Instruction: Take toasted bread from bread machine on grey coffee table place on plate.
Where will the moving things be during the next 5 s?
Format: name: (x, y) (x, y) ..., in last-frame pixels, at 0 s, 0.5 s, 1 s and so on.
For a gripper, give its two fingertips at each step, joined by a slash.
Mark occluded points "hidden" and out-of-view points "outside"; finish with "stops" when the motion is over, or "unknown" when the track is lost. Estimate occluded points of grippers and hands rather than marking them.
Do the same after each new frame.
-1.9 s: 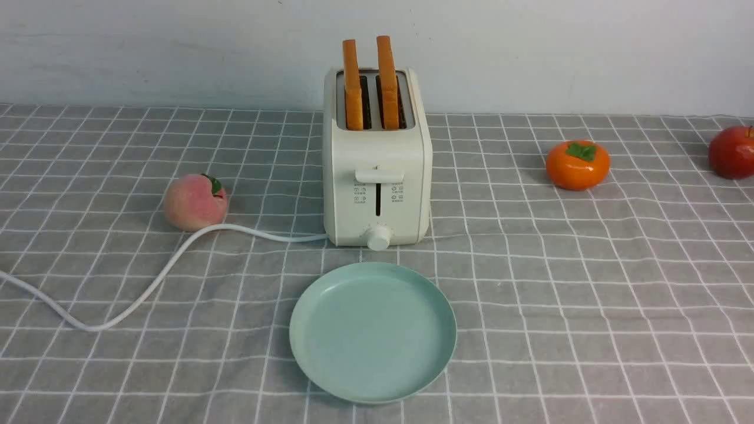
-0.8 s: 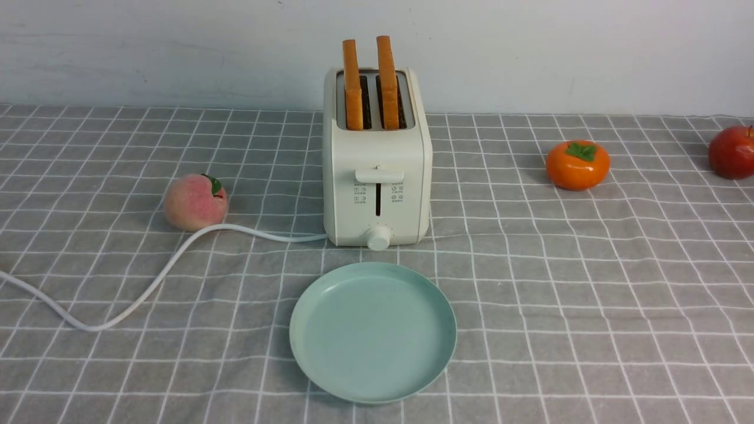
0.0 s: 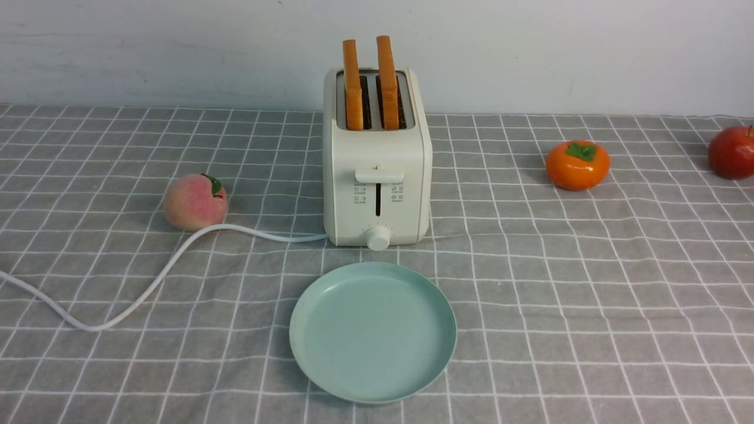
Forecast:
toast slice: (352, 90) (352, 90) (352, 90) (352, 90) (352, 90) (352, 90) (351, 88) (328, 59) (331, 120) (385, 285) (381, 312)
robot's left gripper: outside outside outside (146, 250)/(146, 250) (345, 95)/(345, 95) (338, 108)/(384, 103) (335, 86)/(377, 83) (341, 53)/(349, 53) (272, 133)/(283, 131) (363, 275)/(371, 272) (347, 304)/(374, 300)

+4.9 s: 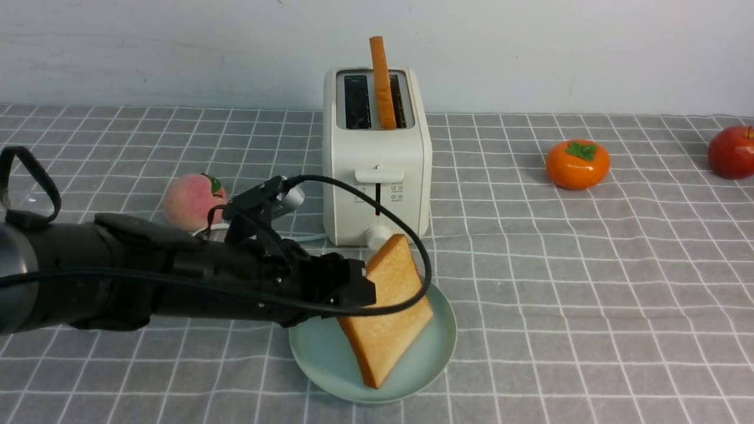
toast slice: (385, 310) (362, 323) (355, 327) (355, 327) (355, 327) (355, 327) (345, 328) (329, 330) stops
toast slice: (383, 87) (383, 87) (383, 87) (383, 87) (395, 48) (429, 99) (422, 205) (381, 294) (376, 321) stops
pale green plate: (372, 332) (372, 332) (372, 332) (372, 332) (372, 332) (372, 332) (363, 333) (348, 335) stops
robot's left gripper: (352, 300)/(376, 293) (256, 272)/(288, 272) (112, 327)/(112, 327) (64, 384)/(64, 384) (59, 401)/(59, 401) (62, 389)/(62, 389) (71, 366)/(71, 366) (70, 373)/(70, 373) (71, 380)/(71, 380) (89, 337)/(89, 337) (65, 303)/(65, 303)
robot's right gripper: outside outside (539, 122)/(547, 121) (372, 92)/(419, 87) (387, 71)/(394, 70) outside (396, 237)/(403, 240) (387, 282)/(413, 291) (525, 164)/(555, 160) outside outside

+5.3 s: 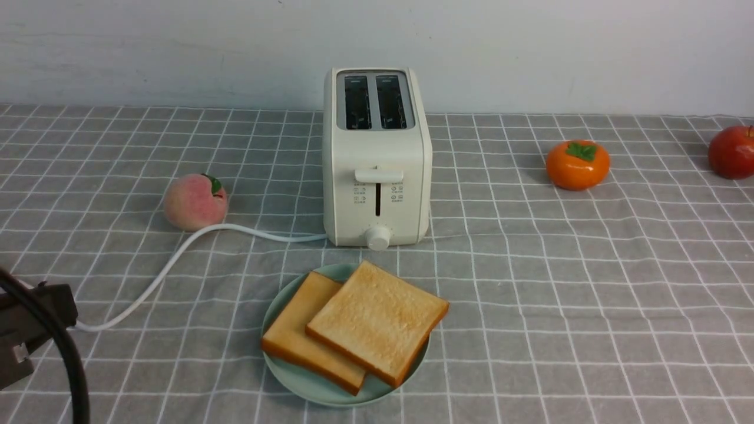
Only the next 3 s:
robot's left gripper: (65, 303)/(65, 303) (1, 402)/(1, 402) outside outside stops

